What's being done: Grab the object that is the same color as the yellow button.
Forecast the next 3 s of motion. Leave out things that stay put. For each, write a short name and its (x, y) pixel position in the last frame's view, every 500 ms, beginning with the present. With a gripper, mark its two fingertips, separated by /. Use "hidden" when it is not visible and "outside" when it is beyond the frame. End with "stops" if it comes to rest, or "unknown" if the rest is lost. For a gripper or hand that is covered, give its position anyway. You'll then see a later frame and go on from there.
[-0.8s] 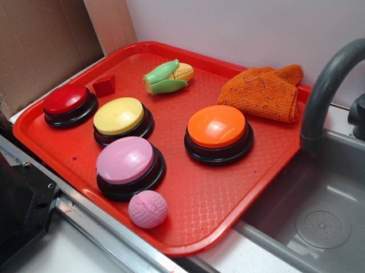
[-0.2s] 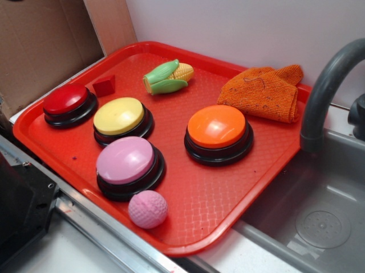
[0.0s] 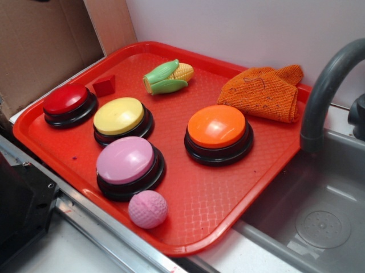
robot's right gripper: outside outside/(111, 5) (117, 11)/(148, 23) (146, 35)/(173, 48) (154, 48)/(180, 61) (152, 59)/(177, 73) (160, 75)/(184, 91)

